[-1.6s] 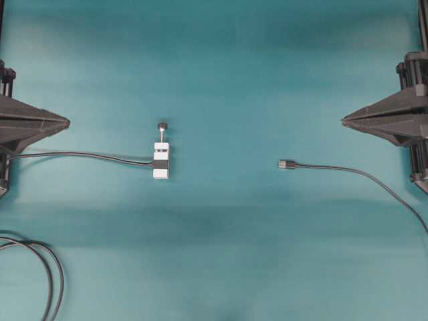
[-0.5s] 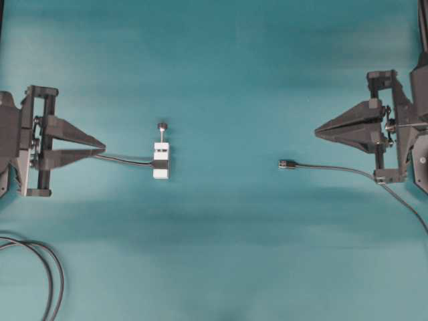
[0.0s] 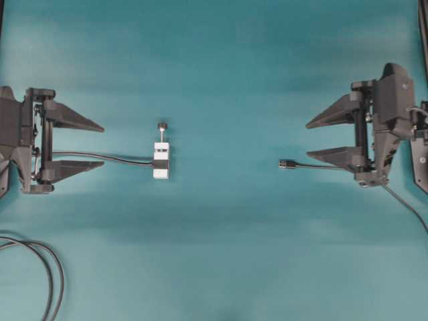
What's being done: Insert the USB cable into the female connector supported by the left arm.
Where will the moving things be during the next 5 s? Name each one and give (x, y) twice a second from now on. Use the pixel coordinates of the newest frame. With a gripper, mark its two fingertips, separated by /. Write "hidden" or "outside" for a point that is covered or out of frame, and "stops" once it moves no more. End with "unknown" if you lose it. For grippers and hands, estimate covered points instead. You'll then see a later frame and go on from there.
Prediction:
black USB cable plug: (288, 164) (288, 164) (288, 164) (288, 164) (288, 164) (287, 163) (287, 163) (287, 167) (286, 171) (274, 167) (252, 166)
robot's left gripper: (104, 127)/(102, 168) (116, 131)/(115, 170) (127, 132)/(126, 170) (132, 134)/(131, 172) (132, 134)/(131, 172) (132, 134)/(131, 172) (132, 134)/(131, 172) (132, 134)/(131, 172) (135, 135)/(134, 172) (139, 135)/(138, 172) (144, 136)/(143, 172)
robot's right gripper: (309, 157)/(309, 119) (300, 163)/(302, 132) (296, 163)/(298, 133) (294, 170)/(295, 140) (293, 173)/(295, 143) (293, 172)/(293, 153) (294, 176)/(295, 159) (294, 175)/(295, 162) (290, 176)/(290, 164) (280, 171)/(280, 159) (254, 172)/(254, 159)

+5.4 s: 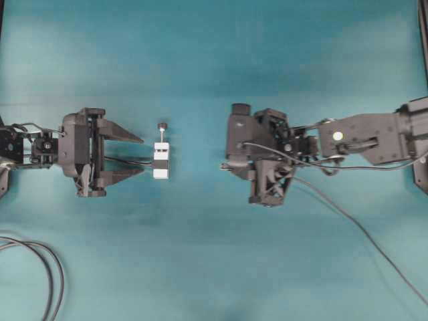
robot's left gripper: (147, 138)/(146, 174) (147, 138)/(147, 174) (153, 139)/(153, 174) stops
robot's right gripper: (230, 172)/(231, 160) (208, 173)/(208, 161) (191, 172)/(192, 160) (183, 167)/(184, 155) (183, 172)/(183, 160) (181, 171)/(181, 159) (180, 167)/(180, 155) (178, 168)/(178, 156) (176, 168)/(177, 155) stops

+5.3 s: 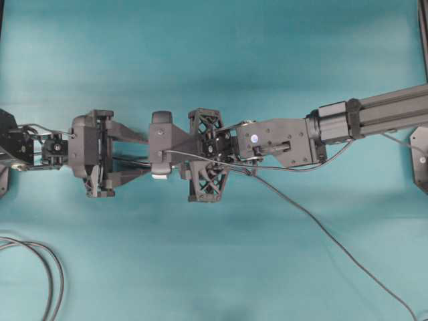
robot's left gripper: (156, 139)/(155, 174) (156, 139)/(156, 174) (160, 141)/(160, 173) (161, 141)/(160, 173) (162, 141)/(162, 173) (162, 141)/(162, 174) (163, 142)/(163, 174) (165, 142)/(165, 174) stops
robot's right gripper: (175, 167)/(175, 155) (175, 166)/(175, 154) (175, 167)/(175, 154) (173, 167)/(173, 155) (173, 167)/(173, 155) (173, 167)/(173, 155) (171, 166)/(171, 154) (168, 166)/(168, 154) (164, 166)/(164, 154) stops

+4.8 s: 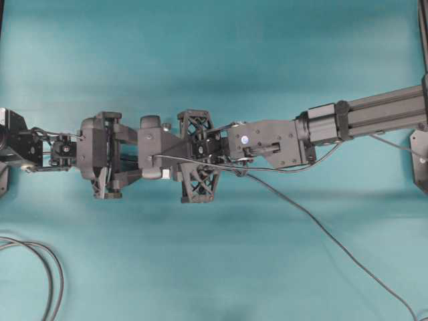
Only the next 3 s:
white clamp with female USB connector: (163, 158) (163, 158) (163, 158) (170, 154) stops
robot's left gripper: (167, 142)/(166, 174) (167, 142)/(167, 174) (167, 141)/(166, 174) (169, 136)/(169, 169) (160, 134)/(160, 169) (126, 137)/(125, 173) (89, 129)/(86, 170)
robot's right gripper: (163, 166)/(163, 154) (163, 165)/(163, 153) (163, 165)/(163, 153) (172, 176)/(173, 142) (220, 170)/(223, 135) (262, 172)/(261, 135) (312, 166)/(310, 127)

